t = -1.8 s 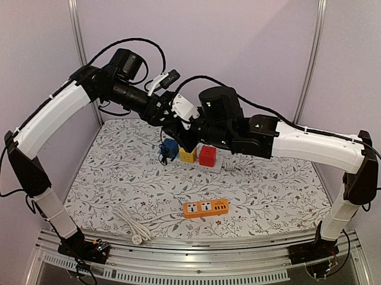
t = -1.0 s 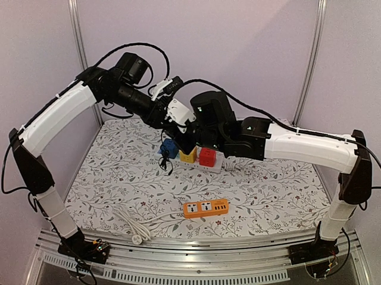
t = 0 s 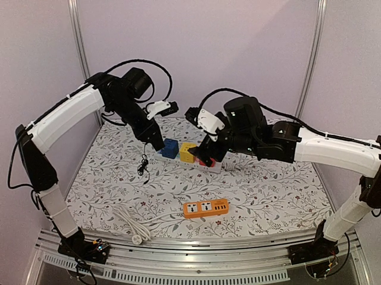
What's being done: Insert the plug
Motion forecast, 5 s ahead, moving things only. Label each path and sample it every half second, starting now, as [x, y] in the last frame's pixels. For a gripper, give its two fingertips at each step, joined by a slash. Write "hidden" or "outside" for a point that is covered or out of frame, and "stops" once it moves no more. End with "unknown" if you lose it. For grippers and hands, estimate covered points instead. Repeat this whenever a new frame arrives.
black power adapter: [157, 144] [179, 188] [190, 196] [192, 201] [190, 198] [188, 201] [192, 200] stops
robot's left gripper: [159, 139]/[161, 143] [182, 183]/[183, 188] [193, 193]/[193, 198] [195, 198]/[195, 203] [194, 195]/[194, 201] [192, 198]/[192, 204] [196, 196]/[196, 201] [195, 198]/[195, 204] [195, 200]/[195, 206] [195, 201]/[194, 216] [192, 176]/[192, 201]
robot's right gripper: [189, 150]/[205, 125] [230, 147]/[250, 136] [229, 149]/[250, 138] [229, 149]/[249, 138] [229, 150]/[249, 138] [229, 150]/[249, 138] [229, 150]/[249, 137] [230, 149]/[250, 137] [230, 149]/[250, 137] [234, 147]/[255, 135] [264, 114]/[285, 115]

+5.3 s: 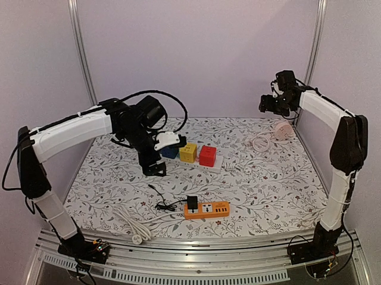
pink round socket with cord: [283, 130] [283, 130] [282, 131] [276, 126] [264, 116] [250, 95] [212, 101] [188, 111] [182, 120] [180, 133] [178, 147]
robot's left gripper: [160, 153]/[165, 176] [146, 150]/[154, 171] [149, 151]/[157, 171] [151, 150]/[159, 169] [159, 147]/[166, 165] [181, 146]/[187, 166] [157, 110]/[162, 139] [159, 92]/[157, 125] [174, 107]/[172, 125] [170, 121]/[169, 129] [166, 142]/[166, 149]
robot's right gripper: [260, 108]/[276, 111] [259, 133]/[273, 136] [262, 134]/[268, 137] [267, 137]/[267, 138] [264, 130]/[265, 131] [249, 110]/[250, 111] [217, 122]/[217, 122] [200, 132]/[200, 132] [198, 140]/[198, 140] [198, 132]/[203, 130] [220, 157]/[237, 152]

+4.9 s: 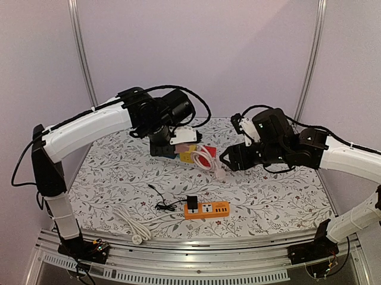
pink round socket with cord: [179, 147] [177, 149] [175, 151] [175, 151] [174, 150] [175, 148] [170, 164] [169, 178] [173, 177] stops
robot's left gripper: [166, 142]/[166, 149] [163, 147]/[164, 154] [163, 148]/[164, 155] [163, 147]/[165, 155] [163, 147]/[165, 154] [162, 145]/[164, 153] [158, 162]/[158, 169] [155, 158]/[159, 180] [154, 163]/[158, 184] [158, 180]/[159, 198] [168, 193]/[166, 208]
robot's right gripper: [220, 157]/[237, 152] [210, 176]/[224, 164] [209, 173]/[221, 161] [214, 167]/[227, 155] [216, 168]/[227, 159] [216, 162]/[222, 158] [208, 196]/[216, 194] [205, 204]/[214, 203] [205, 207]/[213, 206] [205, 210]/[213, 210] [210, 210]/[218, 208]

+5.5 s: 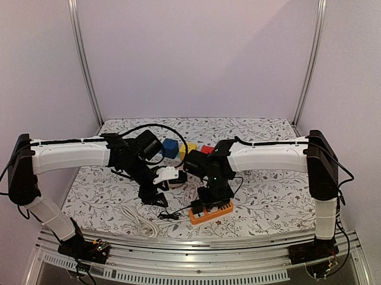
robot's left gripper: [168, 191]/[167, 207] [167, 188]/[167, 204] [168, 185]/[168, 201] [175, 195]/[174, 208] [181, 201]/[180, 211] [183, 202]/[183, 212] [181, 196]/[180, 206] [176, 185]/[176, 194] [174, 181]/[175, 191] [172, 179]/[173, 189] [143, 147]/[148, 156]
robot's right gripper: [211, 212]/[219, 209] [208, 209]/[221, 204] [207, 202]/[222, 196] [212, 199]/[222, 196] [210, 202]/[216, 201] [212, 204]/[216, 203] [213, 206]/[219, 204] [216, 209]/[224, 206] [216, 211]/[223, 208] [217, 213]/[222, 211] [246, 130]/[263, 131]

